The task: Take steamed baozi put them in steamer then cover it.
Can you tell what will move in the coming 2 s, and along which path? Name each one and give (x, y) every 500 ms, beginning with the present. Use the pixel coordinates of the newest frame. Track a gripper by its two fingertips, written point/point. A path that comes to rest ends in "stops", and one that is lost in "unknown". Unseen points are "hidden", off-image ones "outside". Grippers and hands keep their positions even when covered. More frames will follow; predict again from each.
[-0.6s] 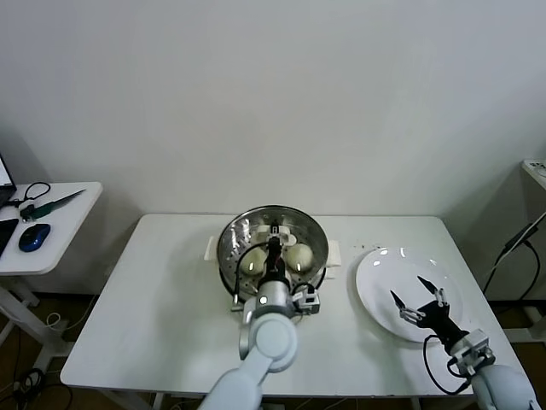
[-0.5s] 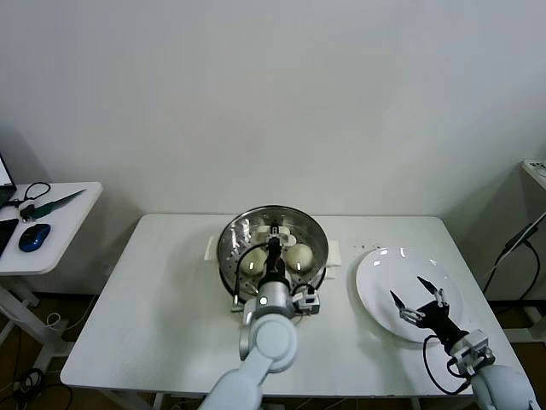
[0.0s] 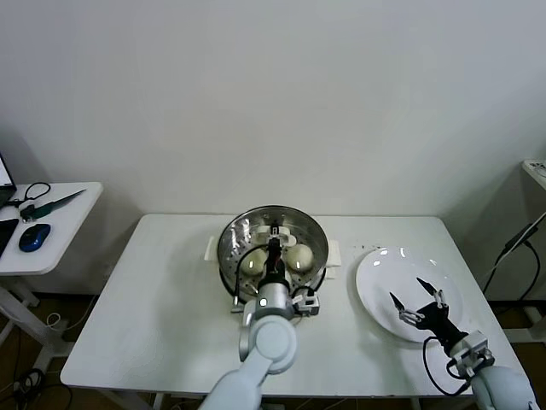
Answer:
robot's left gripper: (276, 221)/(276, 223) (270, 216)/(271, 227) (261, 215)/(266, 240) (222, 219)/(240, 243) (126, 247)/(167, 257)
robot's right gripper: (417, 282)/(389, 296) (417, 280)/(390, 294) (417, 277)/(389, 290) (414, 275)/(386, 287) (407, 275)/(378, 285)

